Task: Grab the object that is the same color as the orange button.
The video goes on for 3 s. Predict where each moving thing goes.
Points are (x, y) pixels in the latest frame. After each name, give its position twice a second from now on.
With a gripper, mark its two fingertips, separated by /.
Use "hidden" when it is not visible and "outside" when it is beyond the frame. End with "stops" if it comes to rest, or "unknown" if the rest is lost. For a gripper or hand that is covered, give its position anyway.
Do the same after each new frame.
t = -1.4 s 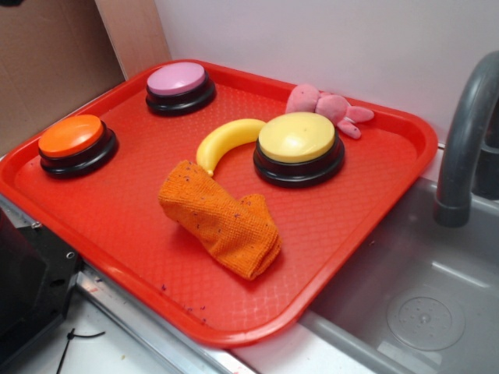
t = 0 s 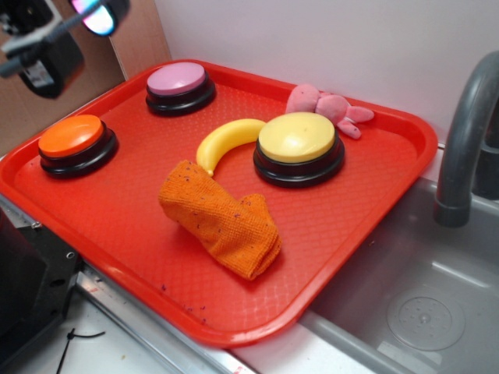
orange cloth: (221, 221) (221, 221) (221, 221) (217, 228) (213, 232) (206, 207) (169, 136)
robot's right gripper: (120, 29)/(86, 73) (209, 88)/(148, 134) (257, 143)/(198, 186) (264, 203)/(209, 240) (249, 219)/(208, 244) (230, 205)/(211, 218) (198, 139)/(192, 150)

